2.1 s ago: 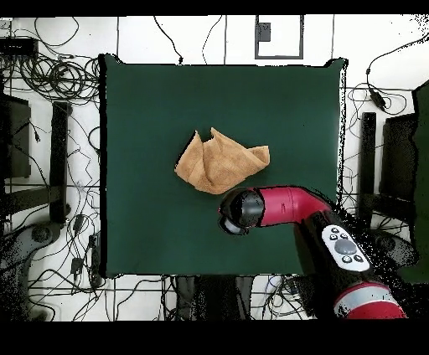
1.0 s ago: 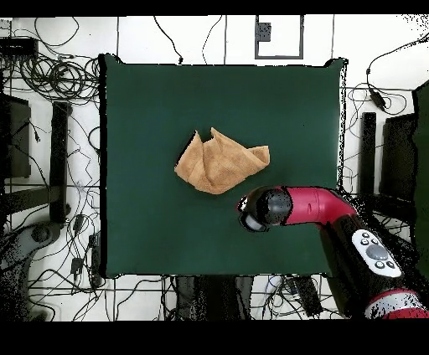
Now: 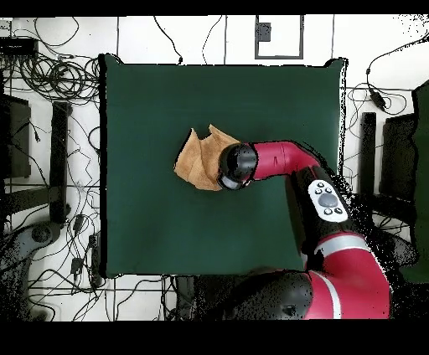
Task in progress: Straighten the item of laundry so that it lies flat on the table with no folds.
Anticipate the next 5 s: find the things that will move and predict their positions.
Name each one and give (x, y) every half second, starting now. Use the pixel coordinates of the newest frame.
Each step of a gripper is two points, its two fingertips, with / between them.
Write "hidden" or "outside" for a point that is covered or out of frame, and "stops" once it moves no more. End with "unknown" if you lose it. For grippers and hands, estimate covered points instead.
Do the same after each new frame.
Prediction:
orange towel: (219, 160) (219, 160) (219, 160) (219, 160) (219, 160) (219, 160) (218, 158) (217, 154) (216, 152) (215, 149) (211, 135)
gripper: (237, 177)/(237, 177) (237, 176)/(237, 176) (237, 176)/(237, 176) (237, 176)/(237, 176) (237, 175)/(237, 175) (237, 175)/(237, 175) (237, 175)/(238, 175) (237, 172)/(237, 172) (237, 170)/(237, 170) (236, 167)/(236, 167) (236, 149)/(237, 150)

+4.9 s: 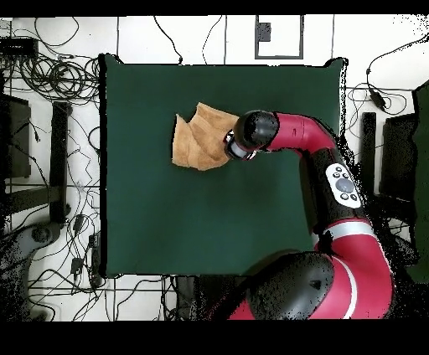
orange towel: (212, 137) (207, 127) (206, 126) (206, 126) (205, 124) (201, 121) (190, 119) (171, 119) (173, 121) (187, 127) (196, 129)
gripper: (236, 151)/(237, 151) (235, 132)/(237, 134) (235, 130)/(236, 132) (234, 129)/(236, 132) (233, 127)/(233, 127) (231, 123)/(231, 123) (215, 123)/(215, 123) (197, 126)/(197, 126) (202, 131)/(202, 131) (218, 135)/(218, 135) (229, 131)/(229, 131)

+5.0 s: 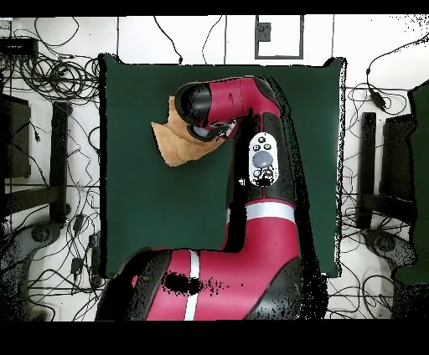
orange towel: (196, 129) (201, 131) (206, 132) (213, 138) (221, 144) (225, 146) (225, 147) (231, 152) (242, 163) (246, 168) (251, 168)
gripper: (229, 131)/(229, 131) (233, 132)/(233, 132) (239, 133)/(239, 133) (244, 138)/(244, 138) (248, 141)/(248, 141) (251, 140)/(251, 140) (250, 141)/(250, 141) (249, 151)/(249, 151) (249, 153)/(249, 153) (250, 152)/(250, 152) (259, 130)/(259, 130)

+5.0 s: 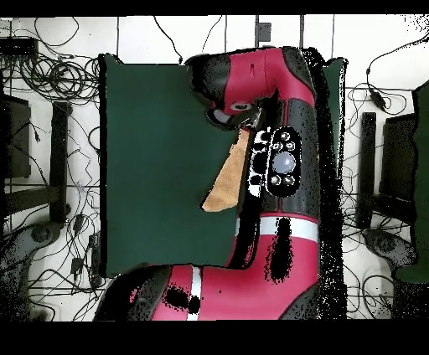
gripper: (260, 126)/(260, 126) (264, 117)/(264, 117) (264, 107)/(264, 107) (259, 103)/(259, 103) (249, 109)/(249, 109) (247, 108)/(247, 108) (241, 106)/(251, 114) (227, 108)/(237, 116) (221, 118)/(231, 125) (228, 136)/(238, 142) (230, 137)/(240, 141)

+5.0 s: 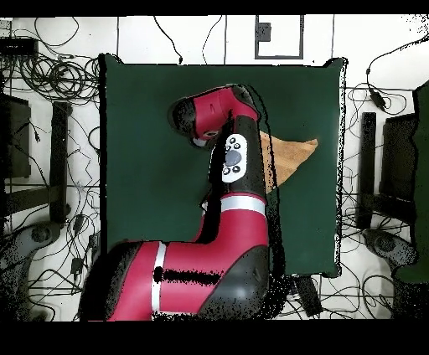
gripper: (230, 137)/(240, 141) (231, 136)/(242, 141) (234, 134)/(244, 138) (237, 130)/(247, 133) (244, 126)/(254, 129) (260, 128)/(270, 134) (268, 133)/(278, 140) (268, 133)/(278, 140) (269, 134)/(277, 140) (272, 137)/(272, 137) (267, 141)/(267, 141)

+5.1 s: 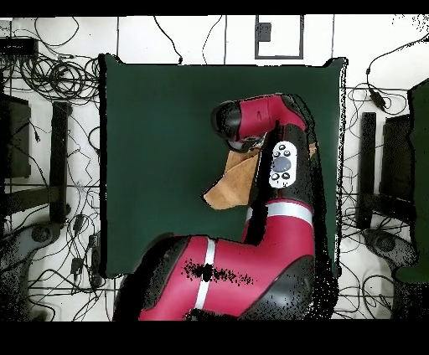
orange towel: (255, 173) (255, 180) (255, 181) (256, 182) (258, 183) (260, 184) (261, 184) (262, 184) (267, 188) (270, 193) (274, 201)
gripper: (265, 142)/(265, 142) (259, 159)/(259, 159) (263, 163)/(263, 163) (266, 164)/(266, 164) (282, 168)/(282, 168) (294, 174)/(294, 174) (299, 175)/(299, 175) (301, 178)/(301, 178) (304, 191)/(304, 191) (304, 196)/(307, 198) (306, 195)/(318, 200)

